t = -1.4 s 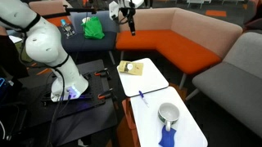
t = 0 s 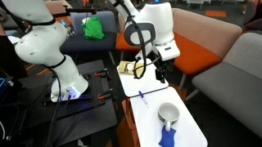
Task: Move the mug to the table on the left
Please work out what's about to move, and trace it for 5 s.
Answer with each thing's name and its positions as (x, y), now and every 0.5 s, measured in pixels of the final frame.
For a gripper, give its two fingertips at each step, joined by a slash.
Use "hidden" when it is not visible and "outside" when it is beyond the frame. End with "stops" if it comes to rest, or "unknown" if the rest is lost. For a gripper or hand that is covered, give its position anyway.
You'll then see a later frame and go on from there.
white and green mug: (169, 115) (169, 115) (169, 115) (169, 115) (169, 115) (168, 115) (165, 103) (163, 85) (156, 73) (145, 75) (139, 77)
robot gripper: (163, 83)/(158, 79) (164, 92)/(160, 88) (164, 101)/(161, 97) (165, 109)/(165, 104) (168, 112)/(171, 105) (170, 111)/(173, 108) (169, 98)/(170, 97) (166, 80)/(167, 79) (159, 69)/(160, 68) (149, 72)/(150, 71) (143, 74)/(144, 73)

